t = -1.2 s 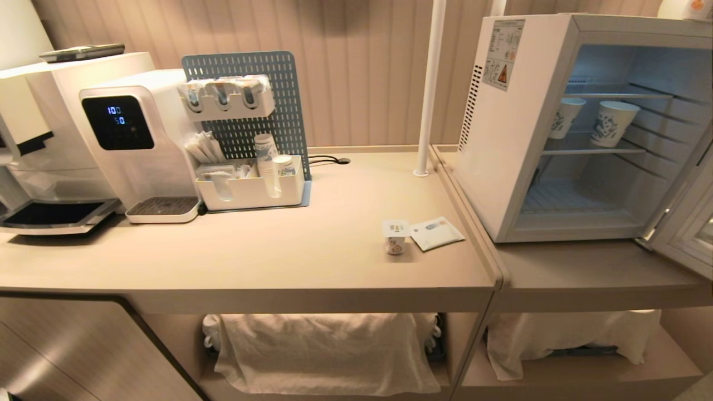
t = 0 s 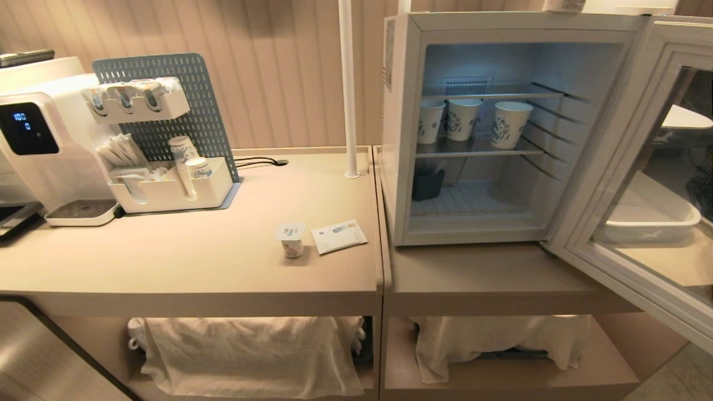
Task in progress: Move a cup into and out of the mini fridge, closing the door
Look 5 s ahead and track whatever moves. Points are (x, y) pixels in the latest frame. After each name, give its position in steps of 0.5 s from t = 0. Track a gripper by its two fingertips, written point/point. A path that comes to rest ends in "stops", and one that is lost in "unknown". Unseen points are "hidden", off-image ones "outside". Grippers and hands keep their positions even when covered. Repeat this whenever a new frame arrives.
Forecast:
mini fridge glass door: (652, 173) (629, 182) (603, 190) (573, 191) (576, 189) (579, 187) (571, 195) (561, 202) (502, 189) (398, 157) (351, 141)
robot's right gripper: outside outside outside outside outside outside (674, 252)/(674, 253) (586, 272)/(586, 273) (451, 205)/(452, 206) (383, 176)/(385, 176) (411, 167)/(412, 167)

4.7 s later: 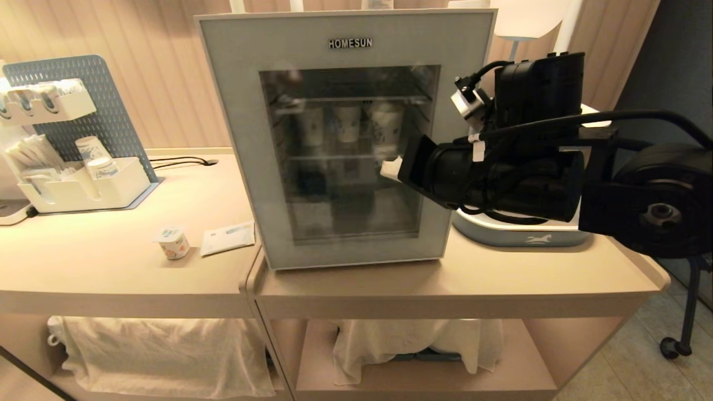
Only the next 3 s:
robot's right gripper: (387, 180)/(388, 181) (470, 143)/(471, 144) outside outside outside outside outside

